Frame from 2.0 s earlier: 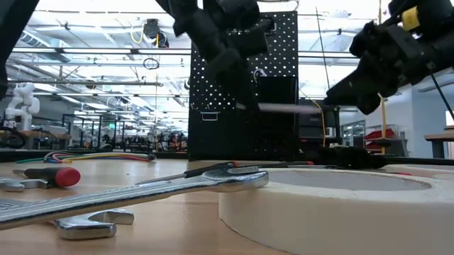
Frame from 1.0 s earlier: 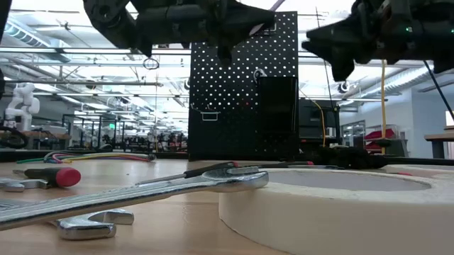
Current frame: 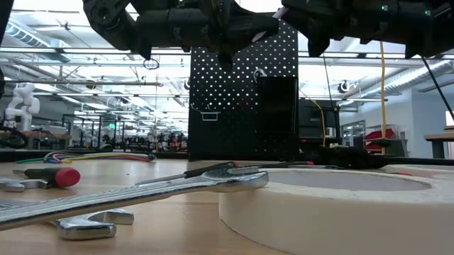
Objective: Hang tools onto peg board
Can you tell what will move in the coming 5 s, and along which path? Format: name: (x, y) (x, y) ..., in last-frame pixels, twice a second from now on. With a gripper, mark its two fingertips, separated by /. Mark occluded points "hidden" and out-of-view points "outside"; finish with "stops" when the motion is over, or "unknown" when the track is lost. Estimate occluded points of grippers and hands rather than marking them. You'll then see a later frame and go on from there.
lavender pen: (277, 19) (277, 17) (275, 41) (273, 55) (272, 55) (272, 58) (271, 60) (265, 51) (271, 30) (273, 45) (275, 88)
robot's left gripper: (277, 25)/(277, 24) (277, 27)/(277, 24) (260, 62)/(261, 53) (266, 43)/(270, 34) (270, 33)/(274, 20) (287, 41)/(292, 28) (286, 43)/(288, 39) (277, 35)/(277, 34) (276, 7)/(277, 6) (277, 29)/(278, 29) (271, 46)/(277, 45)
robot's right gripper: (280, 2)/(277, 12) (279, 6)/(278, 7) (276, 36)/(276, 37) (265, 53)/(265, 54) (265, 52)/(265, 54) (265, 56)/(265, 58) (266, 57)/(265, 58) (291, 53)/(288, 64) (328, 76)/(325, 84) (333, 69)/(329, 78) (332, 68)/(330, 78)

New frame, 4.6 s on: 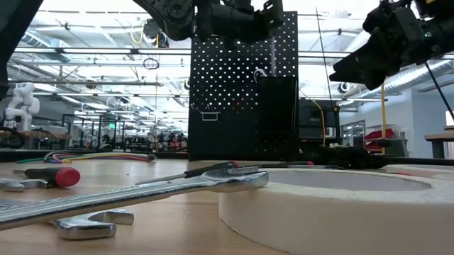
lavender pen: (273, 50) (275, 97) hidden hidden hidden hidden hidden hidden hidden hidden hidden
black and grey pen: (314, 167) (314, 167) (314, 167) (314, 167) (314, 167) (314, 167) (314, 167) (314, 167) (309, 166) (299, 163) (288, 159)
small black screwdriver: (277, 165) (277, 165) (277, 165) (277, 165) (277, 165) (277, 165) (277, 165) (277, 165) (261, 164) (222, 163) (182, 161)
robot's left gripper: (277, 31)/(278, 30) (266, 49)/(274, 47) (258, 18)/(266, 16) (227, 20)/(230, 14) (161, 73)/(159, 65) (153, 74)/(145, 67) (182, 81)/(168, 68) (224, 108)/(222, 104) (239, 98)/(239, 93) (264, 116)/(267, 112) (290, 127)/(292, 125)
robot's right gripper: (333, 69)/(329, 78) (332, 68)/(330, 79) (338, 61)/(332, 76) (347, 38)/(334, 60) (318, 38)/(303, 60) (304, 104)/(298, 115) (327, 137)/(321, 139) (324, 157)/(319, 154) (335, 172)/(333, 170) (348, 182)/(348, 182) (346, 185)/(346, 185)

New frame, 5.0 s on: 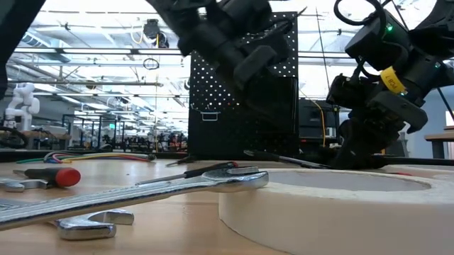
black and grey pen: (288, 159) (287, 159) (287, 159) (286, 159) (298, 96) (304, 42) (296, 43) (289, 48) (280, 38) (271, 27) (272, 38)
robot's left gripper: (290, 127)/(292, 125) (289, 157)/(292, 157) (283, 170)/(285, 172) (282, 170)/(282, 170) (301, 100)/(301, 99) (313, 44)/(314, 43) (308, 44)/(309, 42) (302, 51)/(304, 50) (304, 53)/(306, 51) (278, 34)/(279, 33) (280, 38)/(282, 37)
robot's right gripper: (346, 185)/(346, 185) (345, 185)/(345, 185) (344, 184)/(344, 184) (350, 172)/(349, 173) (349, 82)/(347, 84) (345, 56)/(344, 57) (333, 56)/(333, 57) (302, 35)/(302, 35) (302, 40)/(302, 40) (323, 63)/(323, 63) (322, 60)/(322, 60)

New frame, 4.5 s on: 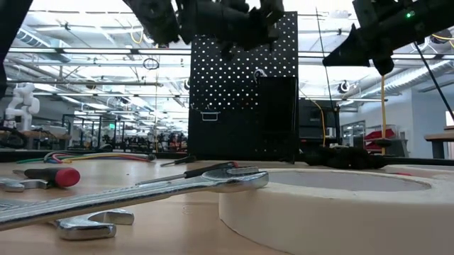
black and grey pen: (271, 27) (272, 38) (273, 49) (274, 60) hidden hidden hidden hidden hidden hidden hidden
long red-capped black screwdriver: (190, 174) (190, 174) (190, 174) (190, 174) (190, 174) (190, 174) (190, 174) (190, 174) (190, 174) (189, 173) (181, 170)
robot's left gripper: (278, 34)/(279, 33) (280, 38)/(282, 37) (282, 50)/(284, 49) (279, 58)/(282, 57) (275, 57)/(285, 53) (280, 37)/(289, 34) (185, 97)/(186, 96) (221, 130)/(230, 122) (218, 154)/(230, 150) (219, 172)/(231, 170) (223, 181)/(225, 182)
robot's right gripper: (323, 63)/(323, 63) (322, 60)/(322, 60) (322, 60)/(322, 60) (322, 60)/(322, 60) (321, 60)/(321, 60) (320, 59)/(320, 59) (316, 51)/(316, 51) (311, 62)/(307, 68) (306, 65)/(303, 77) stops

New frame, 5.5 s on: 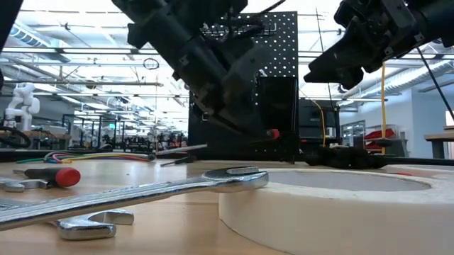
long red-capped black screwdriver: (219, 144) (241, 89) (256, 61) (267, 44) (274, 34) (274, 46) (274, 58) (273, 59) (273, 56) stops
robot's left gripper: (261, 135)/(264, 135) (273, 76)/(275, 75) (294, 32)/(295, 30) (301, 15)/(303, 12) (304, 5)/(305, 2) (304, 3)/(306, 0) (294, 32)/(302, 21) (291, 45)/(298, 33) (294, 40)/(299, 31) (296, 36)/(297, 33) (295, 39)/(296, 37)
robot's right gripper: (308, 69)/(304, 79) (304, 45)/(299, 58) outside/(294, 13) outside/(293, 5) outside/(294, 4) outside (294, 11)/(293, 15) (292, 17)/(291, 21) (292, 14)/(291, 18) (293, 7)/(292, 12) (301, 9)/(296, 27)

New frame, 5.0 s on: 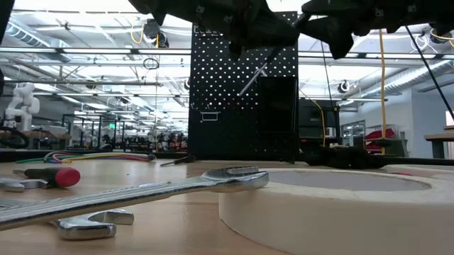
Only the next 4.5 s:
long red-capped black screwdriver: (273, 55) (276, 30) (279, 30) (275, 45) (274, 64) (279, 98) (279, 101) (279, 101) (279, 101) hidden
robot's left gripper: (295, 39)/(296, 37) (284, 15)/(285, 13) (285, 14)/(286, 13) (282, 25)/(283, 25) (281, 42)/(282, 42) (273, 53)/(280, 52) (273, 40)/(281, 38) (252, 28)/(257, 24) (216, 32)/(217, 23) (127, 35)/(110, 21)
robot's right gripper: (301, 9)/(296, 27) (331, 41)/(328, 56) (327, 43)/(327, 52) (323, 47)/(324, 54) (322, 47)/(324, 54) (323, 46)/(323, 53) (323, 45)/(323, 53) (322, 29)/(316, 44) (296, 34)/(292, 57) (289, 30)/(277, 64)

